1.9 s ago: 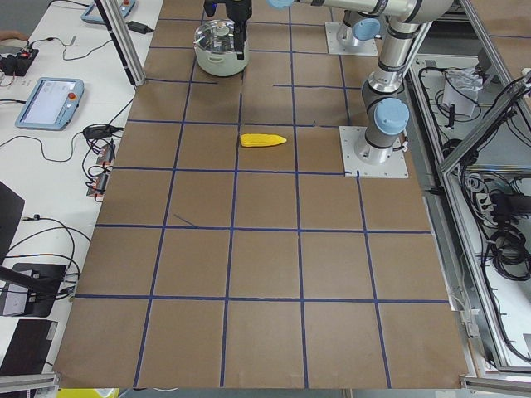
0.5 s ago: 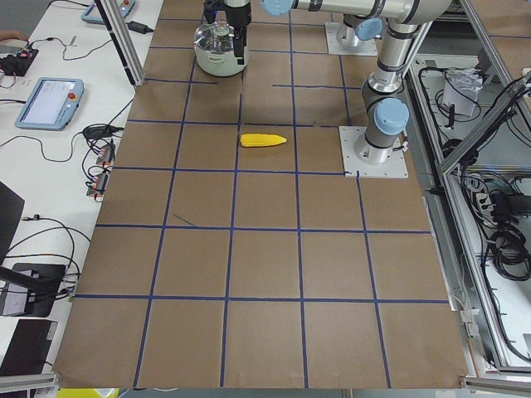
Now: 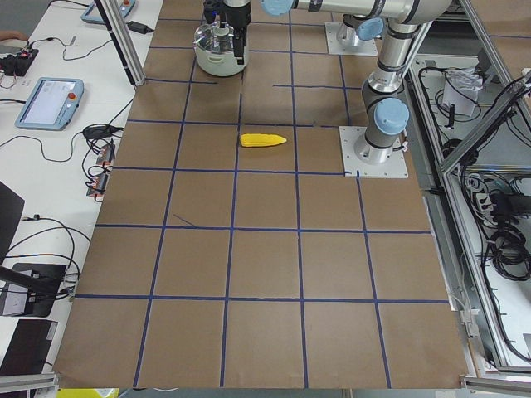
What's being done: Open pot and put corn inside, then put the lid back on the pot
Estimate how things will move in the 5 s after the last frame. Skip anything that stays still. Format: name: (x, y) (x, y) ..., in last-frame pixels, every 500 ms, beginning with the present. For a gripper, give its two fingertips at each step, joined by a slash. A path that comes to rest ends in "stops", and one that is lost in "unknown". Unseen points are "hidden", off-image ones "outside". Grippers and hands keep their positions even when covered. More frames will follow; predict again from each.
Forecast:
yellow corn cob: (262, 140) (262, 140) (262, 140) (262, 140) (262, 140) (262, 140) (262, 140) (262, 140) (259, 128) (252, 106) (239, 77)
glass pot lid: (221, 36) (221, 36) (223, 30) (225, 23) (232, 14) (244, 4) (250, 2) (256, 1) (258, 0) (258, 0) hidden
robot's left gripper: (241, 65)/(243, 48) (241, 65)/(243, 48) (241, 65)/(243, 48) (240, 65)/(243, 48) (240, 75)/(244, 58) (245, 109)/(247, 92) (253, 135)/(255, 118) (257, 146)/(258, 130) (256, 141)/(256, 133) (247, 103)/(247, 99) (235, 54)/(236, 50)
robot's right gripper: (223, 29)/(221, 17) (223, 33)/(221, 22) (224, 34)/(222, 26) (224, 29)/(223, 23) (236, 3)/outside outside outside stops

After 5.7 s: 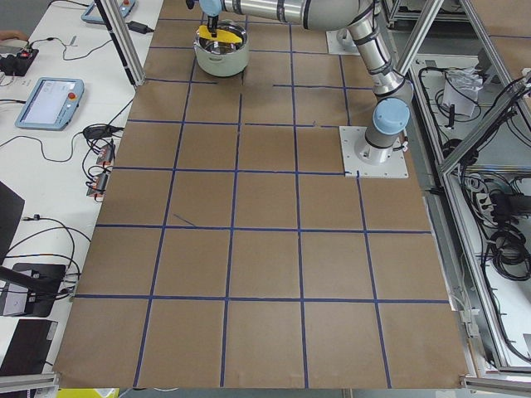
glass pot lid: hidden hidden hidden hidden (248, 2) (229, 16) (224, 24) (222, 30) (221, 36) stops
robot's left gripper: (214, 38)/(215, 34) (210, 41)/(212, 35) (207, 46)/(211, 32) (204, 53)/(210, 38) (224, 72)/(227, 56) (242, 73)/(243, 57) (245, 70)/(246, 54) stops
robot's right gripper: outside outside outside outside outside (227, 12)/(226, 6) (223, 23)/(222, 17) (223, 28)/(222, 22) stops

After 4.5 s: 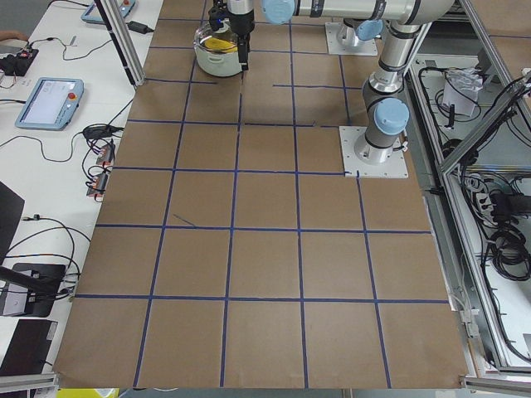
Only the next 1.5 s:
robot's right gripper: (222, 30)/(221, 24) (221, 29)/(219, 22) (224, 24)/(221, 13) (250, 0)/outside

